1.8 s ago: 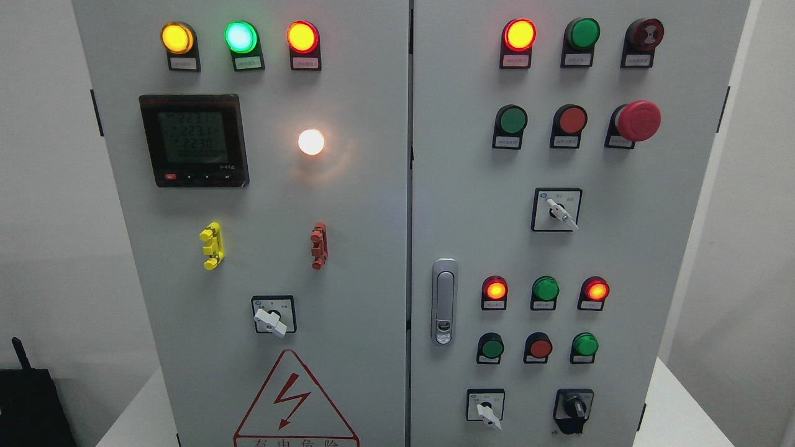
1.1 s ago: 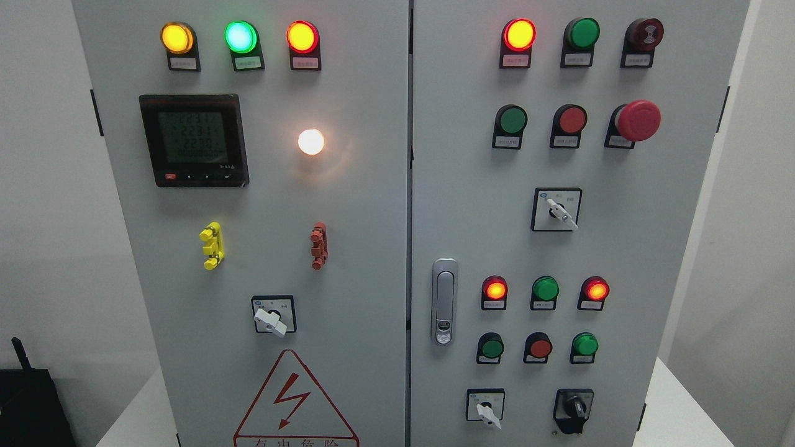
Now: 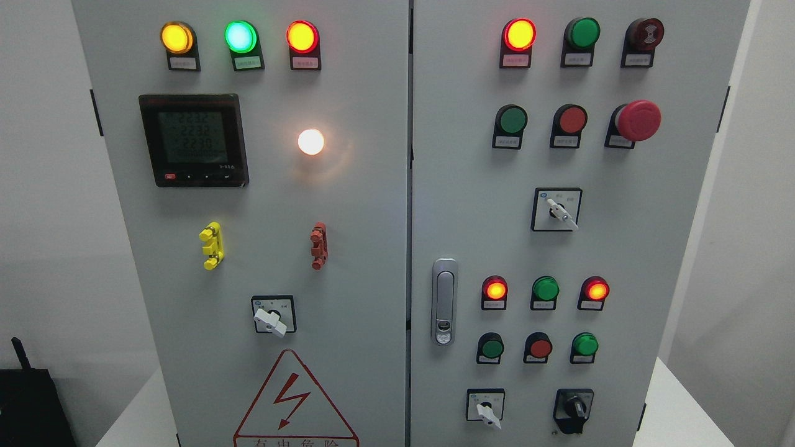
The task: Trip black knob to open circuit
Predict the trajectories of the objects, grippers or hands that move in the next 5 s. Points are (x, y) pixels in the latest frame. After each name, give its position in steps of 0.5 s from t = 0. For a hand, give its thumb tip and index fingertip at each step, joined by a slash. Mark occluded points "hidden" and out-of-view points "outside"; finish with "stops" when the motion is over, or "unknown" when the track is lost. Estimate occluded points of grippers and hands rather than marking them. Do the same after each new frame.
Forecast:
robot hand: outside (596, 446)/(604, 444) (592, 446)/(599, 439) (585, 446)/(590, 430) (580, 446)/(585, 426) stops

